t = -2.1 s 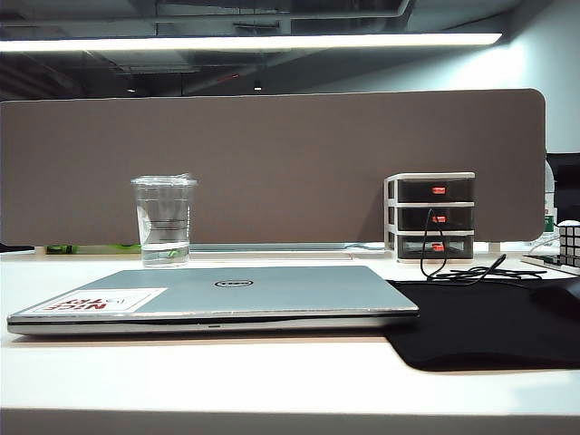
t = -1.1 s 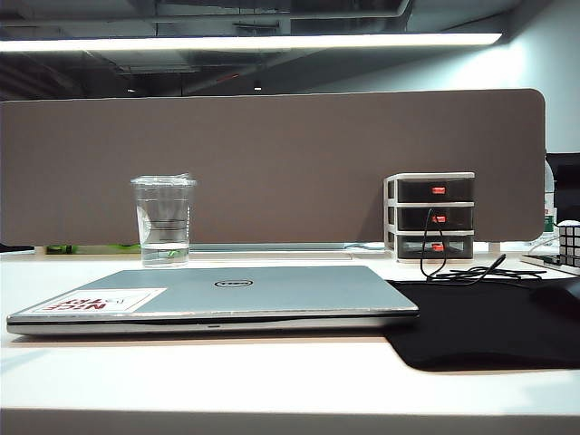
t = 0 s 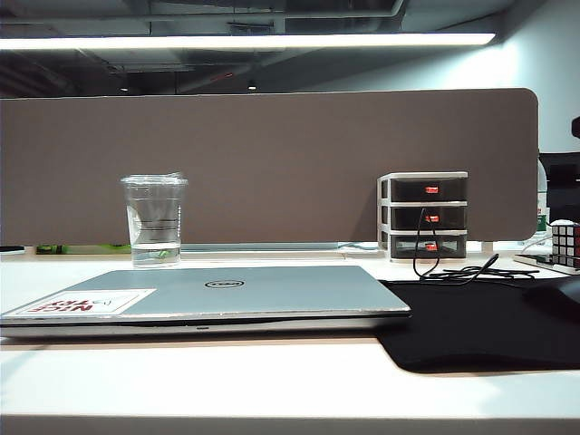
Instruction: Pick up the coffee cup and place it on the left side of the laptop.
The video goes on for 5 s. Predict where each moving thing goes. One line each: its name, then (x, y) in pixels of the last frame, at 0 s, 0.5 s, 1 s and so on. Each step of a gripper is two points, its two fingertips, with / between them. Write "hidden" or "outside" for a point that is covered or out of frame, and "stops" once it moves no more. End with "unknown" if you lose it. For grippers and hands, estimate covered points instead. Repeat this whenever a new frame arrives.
robot's left gripper: outside outside (6, 79)/(68, 55) (59, 154)/(112, 143) (93, 190)/(140, 183) (112, 216)/(155, 209) (142, 229)/(184, 224) (143, 224)/(186, 220) (145, 218)/(187, 215) (147, 210)/(185, 207) (155, 211)/(174, 210)
robot's right gripper: outside (549, 121)/(549, 121) (548, 121)/(548, 121) (549, 121)/(549, 121) (547, 120)/(550, 122) stops

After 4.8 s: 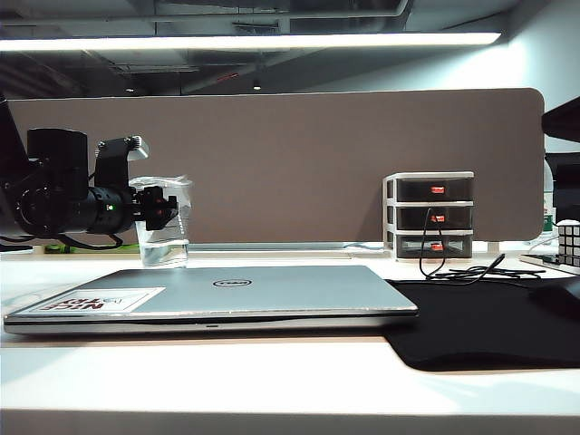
clear plastic coffee cup: (161, 222) (122, 210) (86, 203) (67, 221) (58, 230) stops
robot's left gripper: (156, 211)/(175, 209) (121, 209)/(145, 208) (76, 180)/(104, 181) (31, 213)/(65, 212) outside/(22, 225) outside outside outside outside outside outside
robot's right gripper: (548, 123)/(550, 125) (548, 134)/(550, 136) (546, 133)/(548, 136) (543, 131)/(544, 133) (541, 130)/(543, 132) (546, 134)/(548, 137) outside outside outside outside outside

